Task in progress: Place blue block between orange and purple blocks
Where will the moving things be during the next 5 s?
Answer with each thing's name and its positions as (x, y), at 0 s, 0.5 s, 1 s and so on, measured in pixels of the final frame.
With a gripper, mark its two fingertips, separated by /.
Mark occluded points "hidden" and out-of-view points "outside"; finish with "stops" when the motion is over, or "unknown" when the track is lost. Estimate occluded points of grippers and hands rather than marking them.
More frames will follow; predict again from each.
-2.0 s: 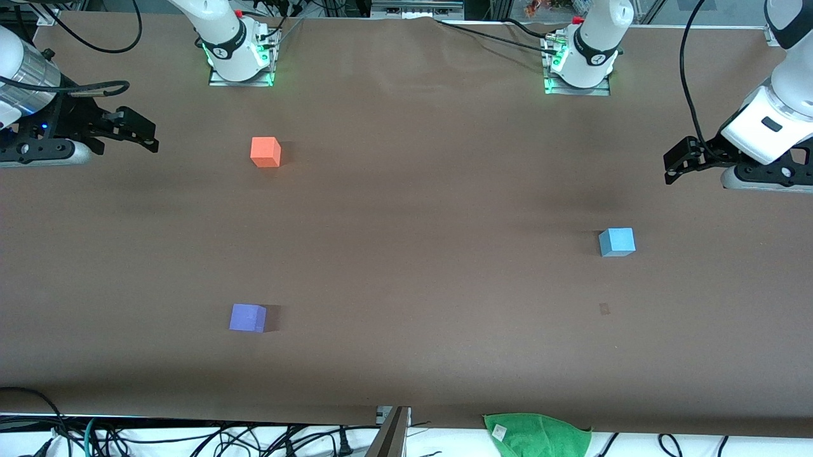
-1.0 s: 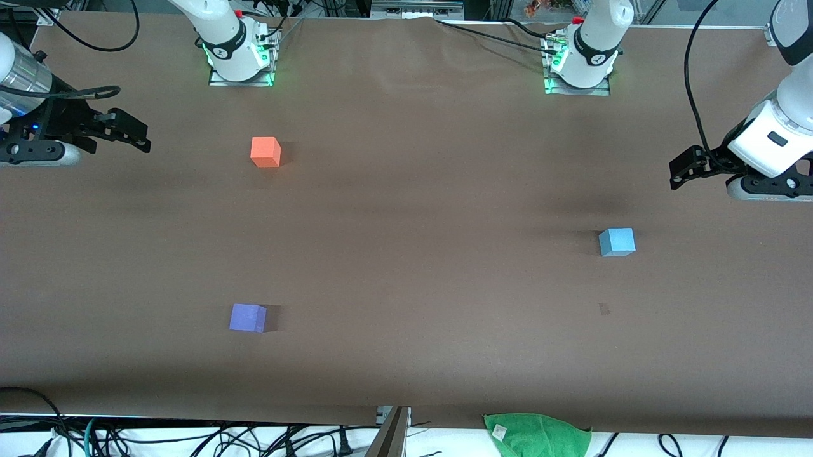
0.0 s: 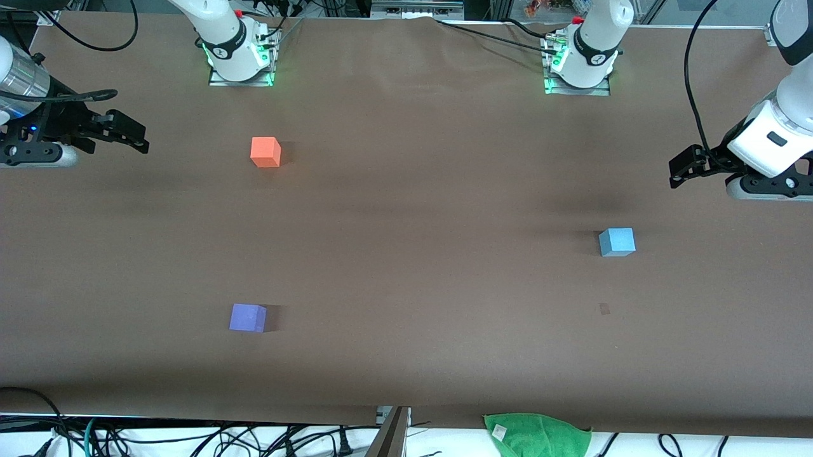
robot's left gripper: (673, 183)/(724, 185) (673, 183)/(724, 184) (668, 194)/(717, 194) (640, 240)/(682, 241) (620, 248)/(656, 249) (606, 239)/(640, 240) (601, 243)/(630, 244) (599, 244)/(621, 246) (516, 217)/(540, 223) (423, 208)/(445, 212) (393, 216)/(415, 218)

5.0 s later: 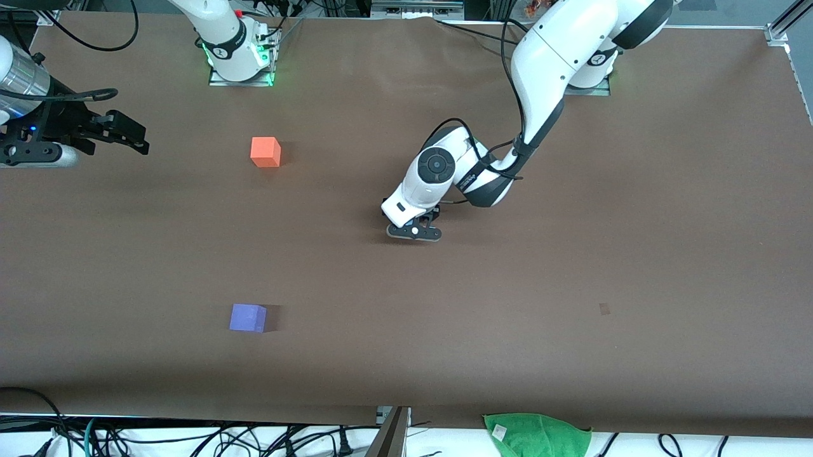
light blue block: hidden hidden (404, 217) (404, 217) (404, 217) (404, 217) (404, 217) (386, 225) (305, 231) (260, 230) (259, 229)
robot's left gripper: (392, 216)/(416, 219) (400, 209)/(436, 211) (527, 207)/(571, 198) (623, 205)/(672, 206) (644, 174)/(692, 176) (654, 165)/(704, 168) (652, 164)/(701, 168) (655, 164)/(704, 168) (662, 171)/(713, 175) (657, 176)/(707, 180) (647, 201)/(695, 206)
robot's right gripper: (95, 150)/(145, 150) (97, 151)/(146, 151) (162, 183)/(206, 180) (279, 191)/(319, 194) (367, 205)/(401, 209) (389, 207)/(422, 209) (385, 214)/(416, 215) (376, 230)/(397, 231) (267, 248)/(289, 247) (251, 227)/(272, 227) (246, 228)/(268, 228)

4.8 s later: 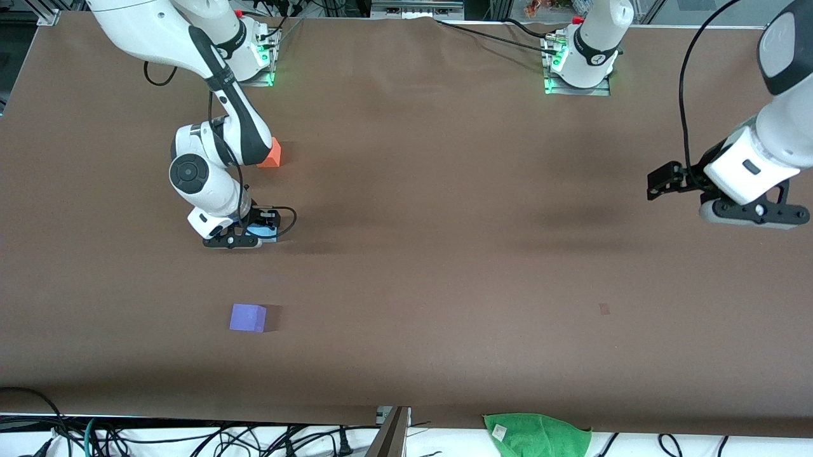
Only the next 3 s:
robot's left gripper: (650, 195)/(699, 200) (644, 201)/(692, 207) (640, 199)/(688, 207) (642, 200)/(691, 207) (661, 202)/(710, 208) (665, 202)/(714, 209) (665, 192)/(716, 199)
robot's right gripper: (250, 227)/(271, 227) (237, 229)/(269, 230) (223, 223)/(259, 224) (185, 198)/(228, 199) (156, 176)/(203, 177) (132, 148)/(180, 147) (123, 146)/(171, 146)

